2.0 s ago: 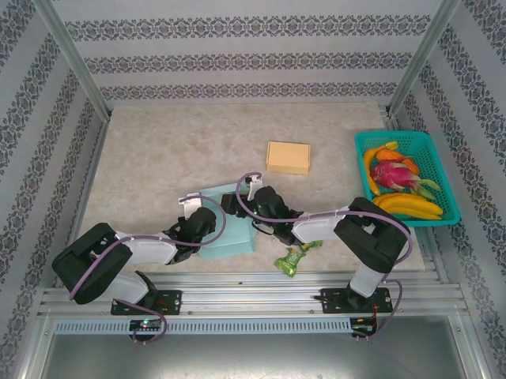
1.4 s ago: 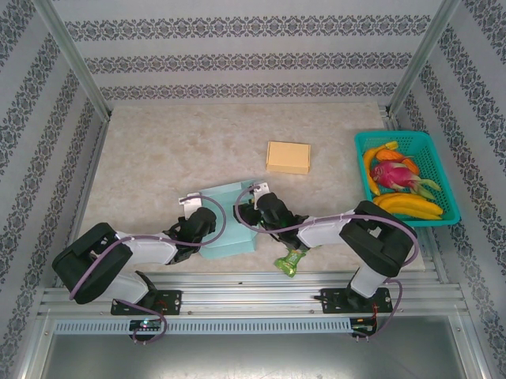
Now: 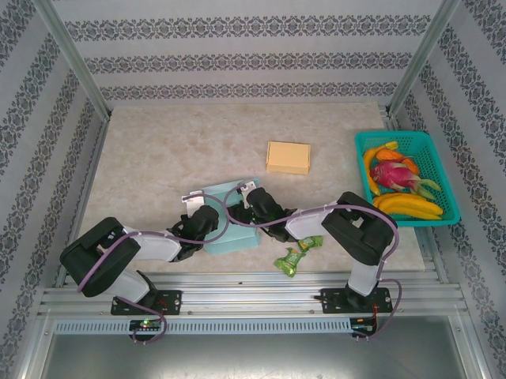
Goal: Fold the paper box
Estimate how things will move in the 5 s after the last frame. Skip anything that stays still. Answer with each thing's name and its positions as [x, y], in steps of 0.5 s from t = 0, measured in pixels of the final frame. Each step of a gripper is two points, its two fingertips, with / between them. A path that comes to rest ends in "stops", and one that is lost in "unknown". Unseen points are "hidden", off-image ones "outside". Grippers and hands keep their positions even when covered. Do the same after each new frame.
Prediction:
light blue paper box: [227, 216] [226, 219] [226, 223] [226, 226] [225, 227] [224, 230] [225, 229] [229, 226] [235, 222] [240, 222] [247, 220]
robot's left gripper: [203, 208]/[205, 208] [204, 208]/[205, 208] [204, 211]/[205, 211] [206, 210]/[207, 210] [205, 208]/[206, 208] [204, 213]/[205, 213] [204, 214]/[206, 214] [206, 211]/[207, 211] [211, 209]/[212, 209] [215, 212]/[217, 212] [221, 211]/[222, 211]
robot's right gripper: [228, 209]/[241, 203] [243, 209]/[257, 201] [277, 204]/[290, 197] [267, 212]/[276, 203] [252, 224]/[260, 213] [250, 219]/[259, 208] [245, 219]/[251, 212] [246, 211]/[253, 206] [252, 206]/[259, 203] [263, 200]/[268, 199] [270, 197]/[276, 196]

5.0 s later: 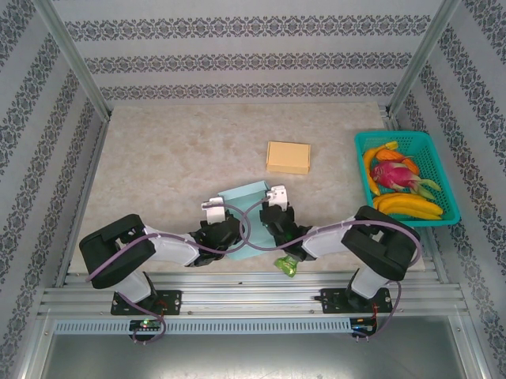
robot's right gripper: [270, 197]/[276, 196] [264, 200]/[275, 197] [258, 195]/[269, 191] [256, 191]/[263, 188] [261, 193]/[272, 190] [256, 200]/[266, 196] [267, 197]/[272, 196] [264, 198]/[275, 195] [260, 203]/[275, 198] [266, 187]/[282, 184] [257, 192]/[273, 189]

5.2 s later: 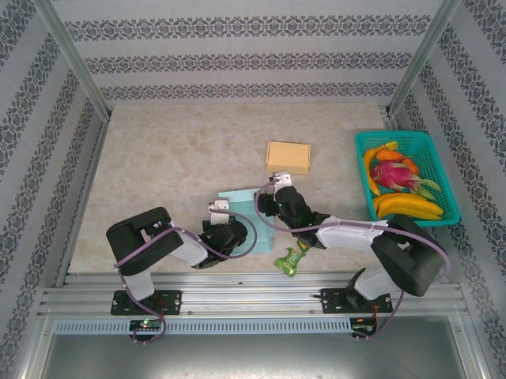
light blue paper box: [244, 222] [239, 209] [236, 204] [233, 203] [228, 209] [226, 214] [225, 216] [226, 215] [226, 215] [227, 214] [231, 214]
robot's left gripper: [219, 210]/[220, 209] [219, 194]/[220, 194] [230, 162]/[232, 162] [233, 170]/[232, 172] [252, 187]/[250, 187] [252, 206]/[241, 211] [261, 197]/[250, 205] [247, 165]/[254, 182] [220, 181]/[231, 194] [223, 191]/[230, 200] [227, 202]/[227, 203]
robot's right gripper: [259, 193]/[274, 189] [287, 188]/[306, 185] [314, 184]/[338, 181] [331, 195]/[352, 191] [332, 197]/[354, 193] [330, 196]/[352, 193] [327, 195]/[349, 193] [319, 196]/[342, 194] [308, 196]/[330, 193] [301, 198]/[322, 194] [281, 190]/[301, 179]

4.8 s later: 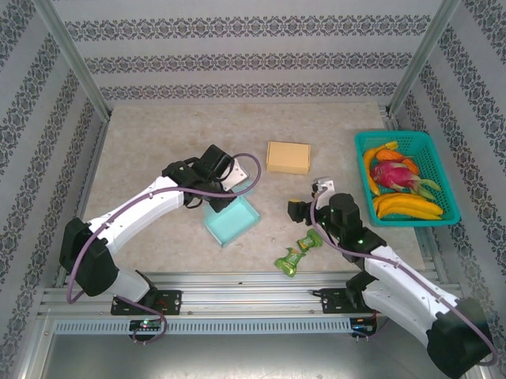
light blue paper box: [229, 212] [234, 217] [240, 222] [244, 225] [244, 224] [245, 224] [246, 212] [245, 210] [243, 211] [240, 213] [238, 215]
robot's left gripper: [227, 197]/[228, 197] [226, 206]/[226, 206] [229, 205]/[229, 206] [229, 206]/[229, 207] [231, 208]/[231, 208] [230, 205]/[233, 213] [197, 169]/[219, 177] [193, 192]/[214, 181] [210, 195]/[227, 183] [219, 196]/[230, 188] [214, 210]/[225, 203]
robot's right gripper: [291, 200]/[312, 194] [270, 191]/[281, 172] [262, 200]/[264, 180] [253, 209]/[253, 191] [250, 211]/[249, 200] [251, 207]/[251, 207] [261, 194]/[261, 194] [260, 193]/[260, 193] [256, 196]/[256, 196] [254, 203]/[254, 195] [263, 215]/[265, 196]

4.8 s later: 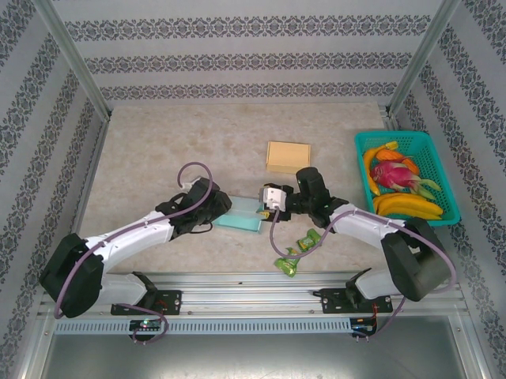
light blue paper box: [239, 214] [236, 217] [233, 220] stops
robot's left gripper: [216, 209]/[227, 202] [209, 210]/[220, 204] [203, 214]/[214, 207] [196, 217]/[208, 210] [180, 224]/[201, 215] [179, 233]/[204, 220] [187, 234]/[210, 217] [190, 237]/[212, 220] [196, 232]/[220, 216] [201, 229]/[225, 214] [203, 229]/[226, 215]
robot's right gripper: [258, 212]/[259, 195] [272, 216]/[275, 196] [262, 195]/[278, 186] [245, 216]/[264, 212] [246, 219]/[264, 216] [247, 217]/[265, 213] stops

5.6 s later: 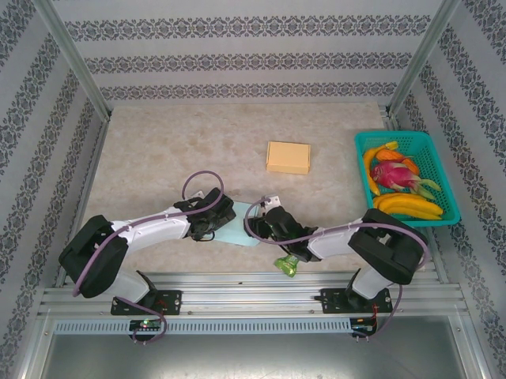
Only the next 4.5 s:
robot's right gripper: [247, 220]/[263, 216] [248, 231]/[263, 225] [244, 244]/[259, 238] [240, 242]/[254, 237] [240, 244]/[252, 239] [241, 244]/[253, 238] [242, 240]/[254, 236] [245, 236]/[254, 234] [247, 234]/[256, 231] [248, 231]/[261, 228]

